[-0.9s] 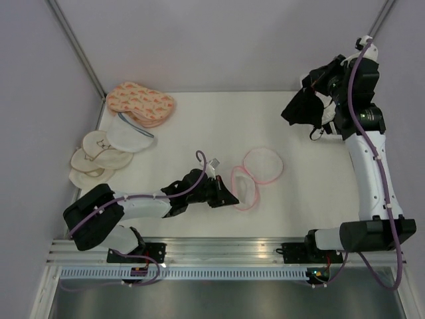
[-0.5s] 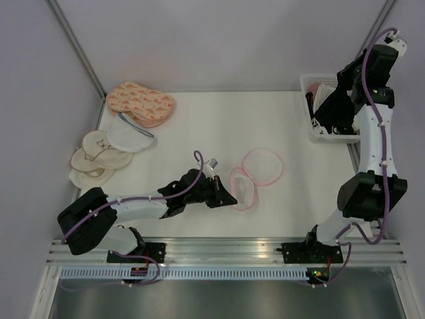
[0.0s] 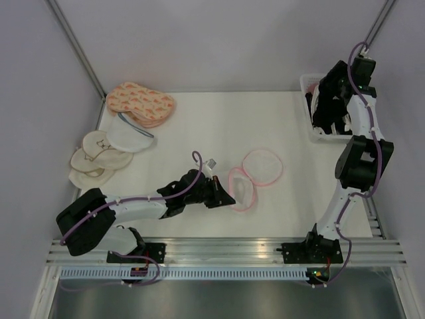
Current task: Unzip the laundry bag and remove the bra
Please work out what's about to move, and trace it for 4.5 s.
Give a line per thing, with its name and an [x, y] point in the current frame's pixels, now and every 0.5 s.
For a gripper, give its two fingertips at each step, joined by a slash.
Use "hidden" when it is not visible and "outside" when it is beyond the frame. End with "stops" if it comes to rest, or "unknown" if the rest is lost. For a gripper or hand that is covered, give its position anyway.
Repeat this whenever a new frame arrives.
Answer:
pink-rimmed mesh laundry bag: [254, 177] [253, 176] [248, 176] [248, 176] [247, 175] [251, 168] [250, 166] [224, 190] [215, 201] [207, 210]
robot's left gripper: [235, 201]/[235, 201] [233, 197]/[233, 197] [231, 189]/[231, 189] [230, 187]/[230, 187] [230, 188]/[230, 188] [229, 185]/[229, 185] [227, 169]/[241, 164] [196, 175]/[209, 168] [184, 179]/[197, 170] [181, 180]/[194, 171]
robot's right gripper: [322, 81]/[335, 90] [317, 71]/[340, 82] [273, 169]/[294, 175] [268, 178]/[284, 187] [266, 173]/[275, 179] [278, 161]/[278, 161] [282, 155]/[282, 155] [238, 181]/[242, 178] [224, 200]/[224, 200] [217, 225]/[231, 203]

